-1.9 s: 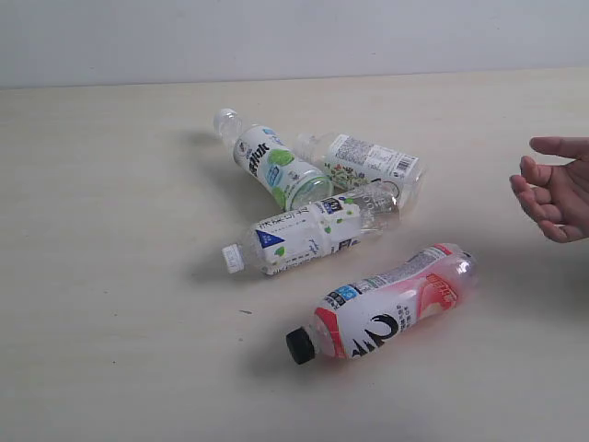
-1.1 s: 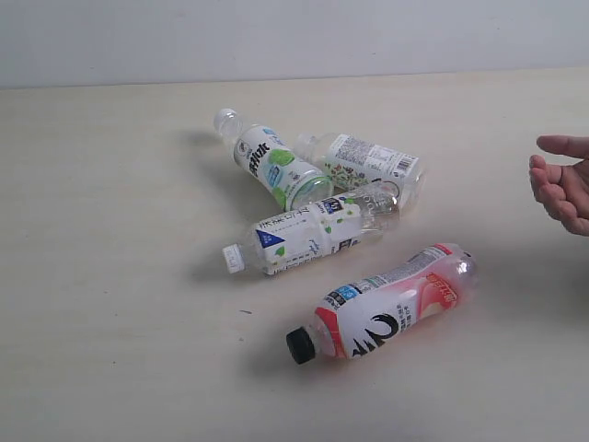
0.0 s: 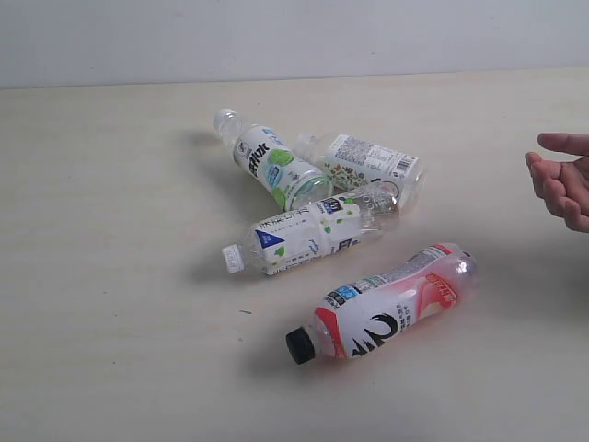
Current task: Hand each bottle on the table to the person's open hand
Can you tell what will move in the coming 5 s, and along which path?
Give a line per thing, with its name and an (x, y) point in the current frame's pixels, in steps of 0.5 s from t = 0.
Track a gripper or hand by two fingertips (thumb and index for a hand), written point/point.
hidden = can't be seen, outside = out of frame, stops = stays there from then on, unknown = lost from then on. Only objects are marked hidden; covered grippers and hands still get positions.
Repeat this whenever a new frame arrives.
pink bottle with black cap: (387, 303) (387, 303) (387, 303) (387, 303) (387, 303) (387, 303) (387, 303) (387, 303) (397, 283) (410, 258) (423, 232)
person's hand: (537, 139)/(528, 155) (544, 131)/(520, 150) (545, 129)/(513, 151) (542, 131)/(510, 156) (540, 134)/(509, 158) stops
robot's left gripper: outside outside (81, 174)/(81, 175) (264, 209)/(266, 212) (357, 223)/(394, 291) (383, 244)/(419, 324) (381, 263)/(414, 339) (377, 274)/(411, 349) (380, 287)/(402, 336) (376, 283)/(401, 332) (407, 222)/(453, 264)

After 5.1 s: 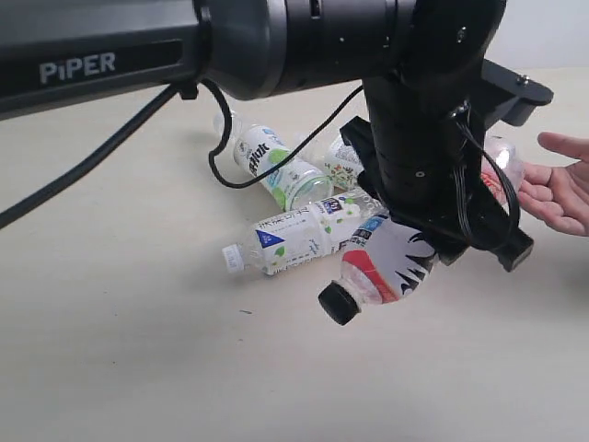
pink bottle with black cap: (426, 227) (540, 168) (571, 127) (574, 137) (576, 158) (579, 175) (585, 171) (585, 166) hidden hidden hidden
person's hand: (538, 138)/(511, 162) (538, 142)/(504, 165) (540, 140)/(506, 165) (541, 152)/(505, 178) (542, 167)/(502, 195) (544, 180)/(497, 210) (552, 174)/(487, 213) (560, 166)/(484, 211) outside outside outside
robot's left gripper: (410, 215)/(458, 257) (501, 174)/(575, 187) (581, 98)/outside (587, 163)/outside (575, 190)/outside (571, 189)/outside (557, 189)/outside (502, 160)/outside (421, 146)/(454, 153) (299, 197)/(330, 225) (277, 230)/(301, 303)

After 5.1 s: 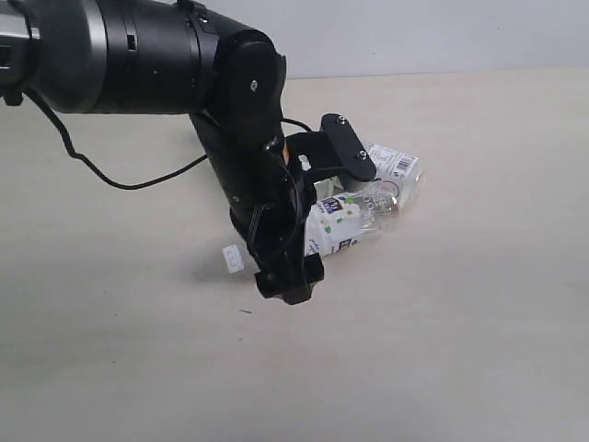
clear bottle with white and blue label: (315, 229) (315, 229) (315, 229) (315, 229) (315, 230) (316, 230) (326, 235) (349, 246) (421, 175) (521, 63) (540, 62)
person's hand: outside (531, 144)/(502, 178) (510, 162)/(480, 190) (515, 162)/(485, 189) (516, 162)/(487, 189) (517, 163)/(490, 189) (517, 165)/(492, 190) (515, 169)/(494, 194) (513, 172)/(487, 198) (512, 175)/(482, 201) (512, 174)/(482, 199)
robot's left gripper: (284, 223)/(306, 296) (256, 197)/(279, 262) (273, 182)/(300, 245) (278, 189)/(306, 250) (278, 212)/(304, 272) (277, 222)/(302, 280) (275, 237)/(292, 279) (288, 249)/(303, 300) (311, 215)/(350, 265) (507, 100)/outside (550, 129)/outside

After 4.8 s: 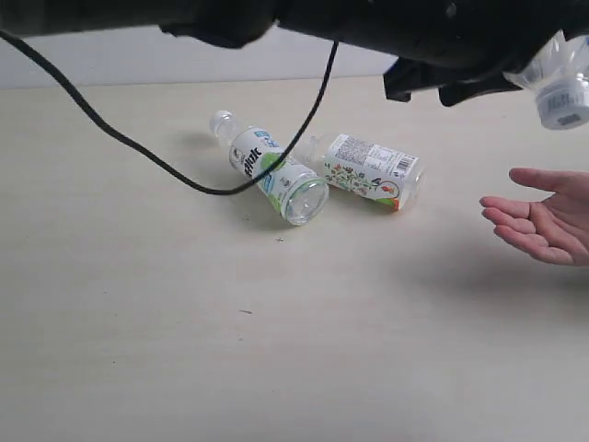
clear bottle with white and blue label: (547, 28) (538, 114) (557, 188) (569, 202) (573, 200) (576, 190) (582, 166) hidden hidden hidden hidden
robot's left gripper: (550, 72)/outside (535, 189)/outside (582, 250)/outside outside outside (586, 262)/outside outside outside (435, 185)/(489, 208) (178, 207)/(185, 213) (164, 222)/(164, 222)

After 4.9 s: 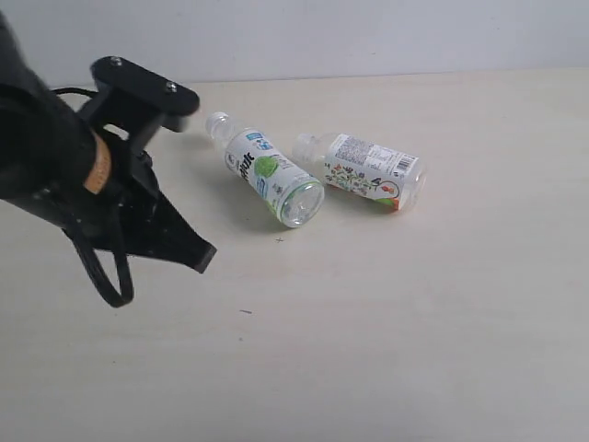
clear bottle with green lime label: (267, 170) (267, 170) (267, 170) (267, 170) (267, 170) (267, 170) (267, 170) (267, 170) (266, 172) (258, 171) (230, 144)
person's hand: outside outside (507, 163)/(465, 184) (516, 166)/(477, 191) (519, 172)/(478, 196) (514, 178)/(471, 201) (512, 181)/(469, 204) (515, 184)/(472, 210) (516, 189)/(473, 218) (515, 193)/(475, 224) (513, 194)/(472, 225)
robot's left gripper: (158, 228)/(159, 229) (143, 193)/(143, 193) (150, 175)/(150, 175) (174, 43)/(174, 43) (218, 15)/(218, 16) (254, 101)/(254, 101) (277, 103)/(232, 146) (292, 141)/(248, 180) (293, 154)/(251, 191) (284, 160)/(256, 190) (260, 136)/(245, 174)

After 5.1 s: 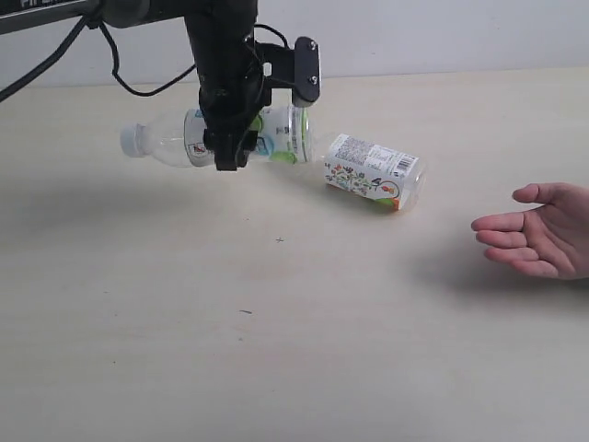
clear bottle with green lime label: (223, 137) (260, 142) (403, 175) (494, 133) (523, 157) (529, 185) (528, 192) (539, 195) (546, 192) hidden hidden
person's hand: (513, 194)/(471, 225) (511, 195)/(468, 223) (511, 192)/(468, 218) (511, 189)/(468, 214) (511, 187)/(469, 211) (512, 184)/(470, 208) (515, 182)/(474, 207) (513, 184)/(472, 212) (512, 182)/(471, 209) outside outside
robot's left gripper: (251, 123)/(246, 163) (272, 117)/(293, 162) (378, 163)/(445, 158) (472, 109)/(543, 74) (500, 162)/(558, 126) (517, 170)/(574, 140) (507, 187)/(560, 160) (505, 192)/(575, 156) (501, 186)/(579, 155) (454, 140)/(513, 111) (393, 123)/(394, 123)

